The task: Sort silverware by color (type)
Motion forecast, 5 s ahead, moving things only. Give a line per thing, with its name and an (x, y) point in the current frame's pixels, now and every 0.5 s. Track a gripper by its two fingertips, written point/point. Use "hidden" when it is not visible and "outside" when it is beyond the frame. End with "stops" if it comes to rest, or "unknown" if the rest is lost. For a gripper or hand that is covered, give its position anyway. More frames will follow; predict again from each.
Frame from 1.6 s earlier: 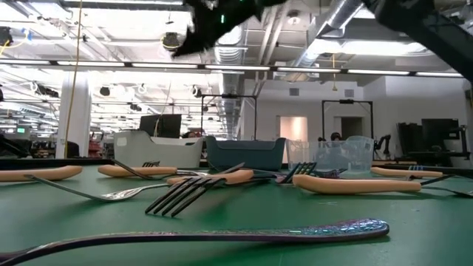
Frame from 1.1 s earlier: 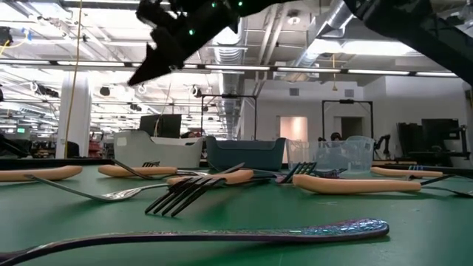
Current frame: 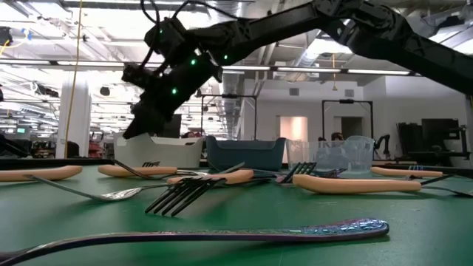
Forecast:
robot's left gripper: outside outside (114, 21)/(114, 20) (107, 90)/(107, 90) (97, 141)/(97, 141) (109, 135)/(109, 135) (126, 123)/(126, 123) (129, 115)/(129, 115) (128, 142)/(128, 142) (134, 115)/(134, 115) (159, 109)/(160, 109)
robot's right gripper: (126, 133)/(126, 133) (144, 97)/(145, 96) (223, 19)/(223, 19) outside outside outside outside outside stops

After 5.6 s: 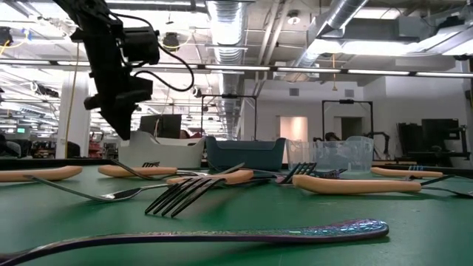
robot's left gripper: (128, 139)/(128, 139) (139, 120)/(139, 120) (144, 114)/(144, 114) outside outside outside outside stops
robot's right gripper: outside outside outside outside (334, 50)/(335, 50) (339, 117)/(346, 118) (374, 142)/(384, 146) (365, 141)/(371, 147) (373, 186)/(377, 185) (354, 184)/(358, 183) (365, 201)/(367, 199)

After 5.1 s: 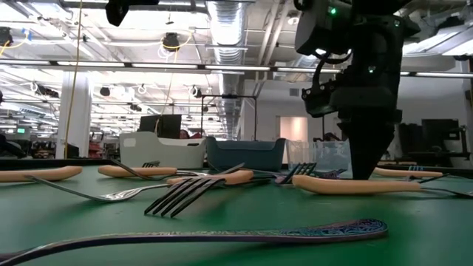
dark metal fork: (378, 183) (388, 138) (390, 96) (364, 76) (327, 92) (318, 114) (321, 128) (325, 142) (328, 154) (329, 157) (329, 160)
iridescent fork: (302, 175) (297, 172) (289, 172) (281, 175) stops
robot's left gripper: (158, 2)/(158, 2) (158, 2)/(158, 2) (158, 2)/(158, 2) (158, 3)/(158, 3) (158, 5)/(158, 5) (158, 9)/(158, 9) (157, 11)/(157, 11) stops
robot's right gripper: (367, 200)/(368, 199) (367, 159)/(367, 159) (392, 93)/(392, 93) (342, 63)/(343, 63) (325, 97)/(325, 97) (324, 124)/(324, 124) (325, 147)/(325, 147) (334, 157)/(335, 157) (332, 160)/(337, 159) (324, 147)/(336, 148) (297, 49)/(305, 57)

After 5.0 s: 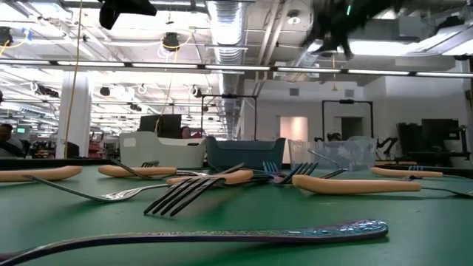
robot's left gripper: (156, 14)/(156, 14) outside outside outside outside outside (69, 30)/(68, 28) (91, 47)/(89, 34) (115, 54)/(117, 44) (114, 63)/(113, 57) (119, 58)/(118, 52)
robot's right gripper: (297, 49)/(305, 57) outside outside outside (384, 27)/(373, 47) (378, 82)/(370, 99) (380, 112)/(377, 125) (370, 119)/(375, 128) (342, 133)/(348, 138) (300, 129)/(313, 135) (289, 140)/(305, 142)

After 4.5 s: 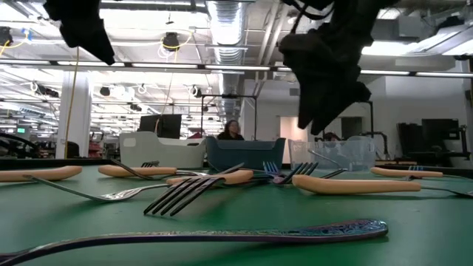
iridescent fork: (281, 175) (281, 175) (281, 175) (281, 175) (281, 175) (292, 176) (294, 163) (286, 142) (246, 109) (198, 74) (199, 62)
blue-tinted metal fork: (284, 177) (284, 177) (284, 177) (284, 177) (284, 177) (289, 177) (296, 176) (302, 176) stops
robot's left gripper: (114, 63)/(113, 57) (119, 58)/(118, 52) (117, 57)/(115, 51) (117, 57)/(115, 52) (117, 57)/(115, 52) (117, 58)/(116, 53) (118, 58)/(116, 53) (120, 58)/(119, 53) (120, 58)/(120, 53) (121, 58)/(124, 52) (121, 58)/(124, 52)
robot's right gripper: (300, 129)/(313, 135) (289, 140)/(305, 142) (284, 154)/(302, 155) (280, 157)/(301, 158) (284, 178)/(305, 176) (299, 182)/(316, 180) (309, 182)/(310, 181) (282, 147)/(282, 147) (226, 100)/(226, 100) (190, 62)/(191, 62) (193, 42)/(193, 42)

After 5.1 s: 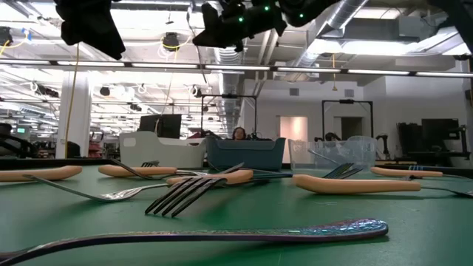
iridescent fork: (200, 59) (194, 64) (172, 96) (169, 111) (171, 122) hidden hidden hidden hidden hidden hidden
robot's left gripper: (121, 58)/(124, 52) (116, 56)/(119, 49) (108, 53)/(111, 46) (105, 55)/(108, 48) (106, 55)/(109, 48) (106, 55)/(109, 48) (106, 55)/(109, 49) (111, 54)/(115, 48) (128, 43)/(132, 36) (134, 64)/(134, 56) (58, 137)/(64, 134)
robot's right gripper: (193, 41)/(194, 41) (188, 52)/(188, 52) (170, 94)/(170, 94) (167, 121)/(167, 120) (171, 124)/(171, 124) (170, 127)/(171, 125) (168, 126)/(171, 121) (183, 74)/(187, 69) outside outside outside

